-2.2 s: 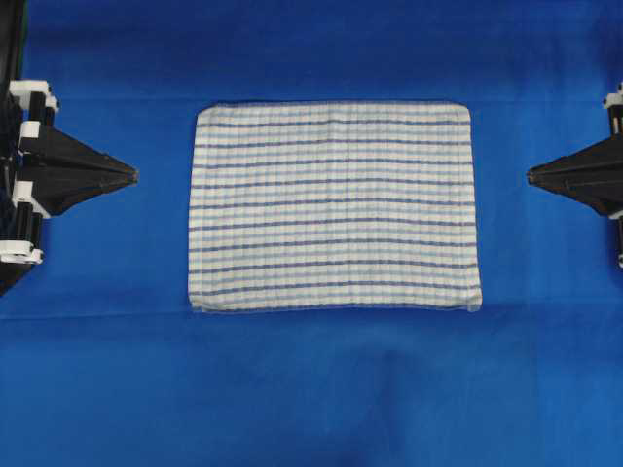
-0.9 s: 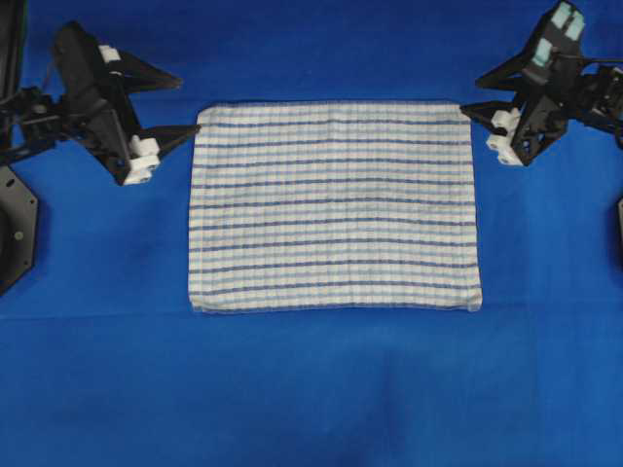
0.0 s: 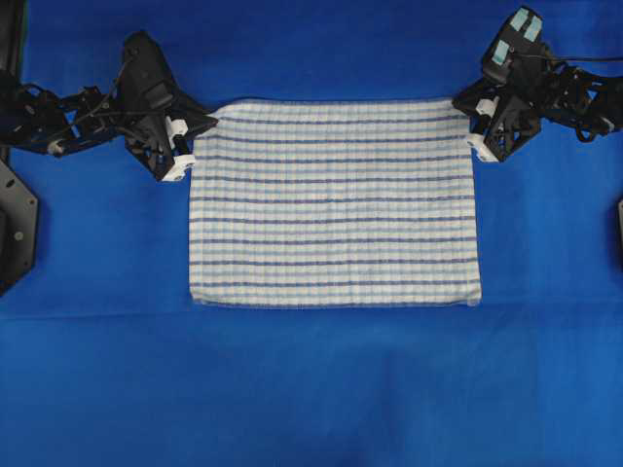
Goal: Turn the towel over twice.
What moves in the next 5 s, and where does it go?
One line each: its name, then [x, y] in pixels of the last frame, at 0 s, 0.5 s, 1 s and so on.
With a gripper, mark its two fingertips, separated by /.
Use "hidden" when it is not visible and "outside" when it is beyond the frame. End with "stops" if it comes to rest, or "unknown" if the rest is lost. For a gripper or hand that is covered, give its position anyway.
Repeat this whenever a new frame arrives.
blue-striped white towel: [334, 203] [334, 185] [329, 118] [330, 71] [331, 32] [335, 83] [333, 145] [331, 187] [330, 200] [330, 207] [330, 208]
robot's left gripper: [208, 110]/[210, 114] [219, 88]/[221, 93] [209, 9]/[212, 13] outside outside [193, 31]/[196, 39] [211, 171]/[211, 178] [209, 264]/[208, 271] [203, 277]/[201, 283] [208, 258]/[192, 315] [210, 249]/[195, 305]
robot's right gripper: [455, 110]/[465, 95] [453, 90]/[464, 75] [464, 19]/[477, 3] outside outside [493, 54]/[502, 30] [470, 188]/[472, 165] [473, 275]/[472, 253] [467, 292]/[467, 272] [464, 313]/[464, 256] [465, 286]/[461, 224]

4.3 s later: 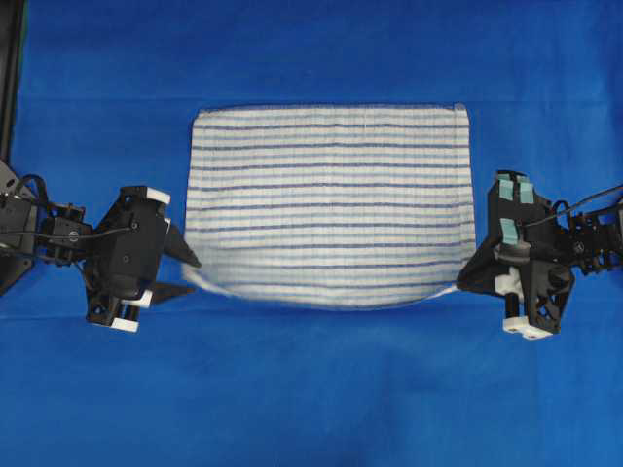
blue-striped white towel: [330, 206] [330, 208] [330, 210] [330, 211] [330, 211] [330, 211] [330, 210] [330, 204] [334, 174] [340, 102] [339, 44]
robot's left gripper: [204, 269]/[199, 291] [207, 261]/[191, 315] [202, 218]/[189, 279] [184, 180]/[175, 244] [198, 101]/[209, 155] [202, 89]/[219, 135] [202, 91]/[218, 128] [212, 110]/[215, 115] [210, 70]/[213, 76] outside outside
robot's right gripper: [464, 296]/[464, 270] [465, 311]/[462, 252] [480, 225]/[480, 158] [489, 191]/[495, 124] [465, 131]/[489, 79] [446, 126]/[471, 82] [439, 129]/[462, 90] [447, 118]/[455, 104] [460, 84]/[470, 70] outside outside

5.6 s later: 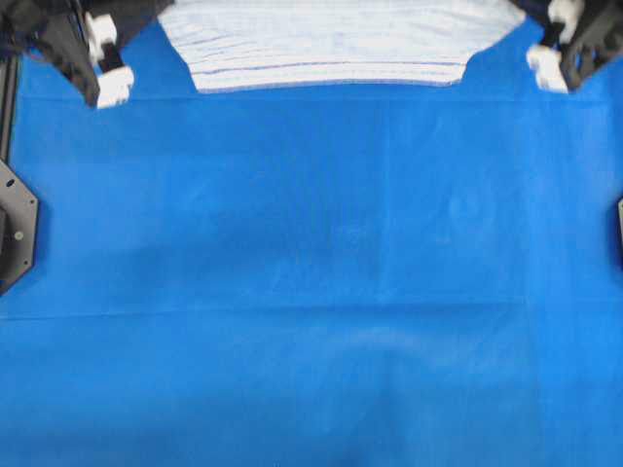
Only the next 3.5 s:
blue-striped white towel: [336, 39] [335, 120] [332, 174] [333, 198] [334, 206] [334, 213] stops
robot's left gripper: outside [193, 114]/[194, 122] [201, 243]/[199, 250] [208, 281]/[207, 288] [209, 280]/[205, 295] [216, 257]/[201, 316] [195, 198]/[184, 265] [128, 144]/[124, 212]
robot's right gripper: outside [478, 147]/[485, 127] [460, 247]/[463, 227] [466, 288]/[467, 268] [465, 300]/[467, 261] [456, 305]/[458, 244] [478, 220]/[488, 151] [571, 150]/[590, 79]

